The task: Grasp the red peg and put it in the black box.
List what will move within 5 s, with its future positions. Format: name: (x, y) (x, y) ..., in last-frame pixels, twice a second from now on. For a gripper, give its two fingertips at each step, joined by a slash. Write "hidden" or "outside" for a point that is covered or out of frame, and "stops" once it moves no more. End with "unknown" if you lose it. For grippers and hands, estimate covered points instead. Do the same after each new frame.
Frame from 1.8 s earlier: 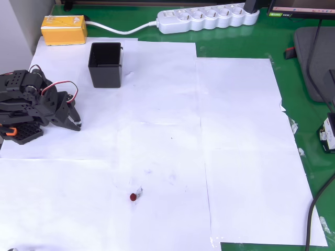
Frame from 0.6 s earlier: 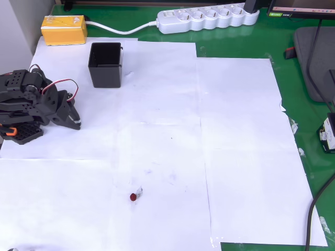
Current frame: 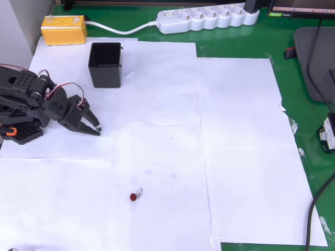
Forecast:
black robot gripper: (100, 134)/(100, 130) (109, 141)/(110, 138) (110, 152)/(111, 149) (113, 152)/(113, 148) (116, 150)/(117, 147) (115, 152)/(116, 149) (111, 162)/(112, 159) (107, 171)/(111, 165) (106, 175)/(115, 164) (105, 179)/(119, 161) (106, 179)/(122, 155)

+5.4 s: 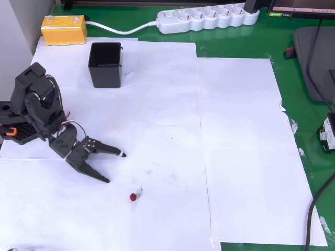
red peg: (133, 197) (133, 197) (133, 197) (133, 197) (133, 197) (133, 197) (133, 197) (133, 197) (131, 199) (133, 197) (142, 192)
black robot gripper: (109, 181)/(126, 156) (115, 187)/(132, 161) (120, 192)/(137, 165) (125, 197)/(142, 170) (128, 201)/(146, 173) (131, 205)/(150, 177) (132, 205)/(150, 177) (132, 205)/(150, 177) (132, 205)/(137, 198) (134, 204)/(139, 196) (143, 198)/(148, 191)

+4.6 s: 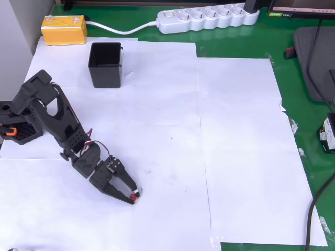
red peg: (133, 197) (144, 191) (175, 159) (158, 106) (140, 52) (120, 17) (104, 19) (106, 33) (105, 44) (103, 51) (106, 61)
black robot gripper: (134, 203)/(139, 196) (146, 197)/(151, 189) (177, 166)/(182, 157) (161, 113)/(163, 104) (144, 60)/(144, 50) (124, 24)/(122, 15) (109, 24)/(106, 16) (108, 38)/(108, 30) (104, 51)/(106, 42) (101, 57)/(104, 49) (101, 60)/(105, 49)

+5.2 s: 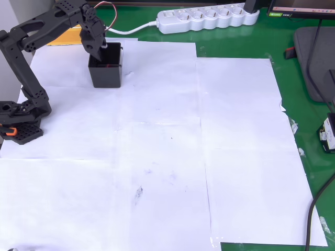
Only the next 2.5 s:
black robot gripper: (101, 61)/(106, 47) (102, 63)/(109, 44) (102, 65)/(105, 60) (95, 79)/(97, 73) (88, 92)/(89, 87) (84, 100)/(84, 95)

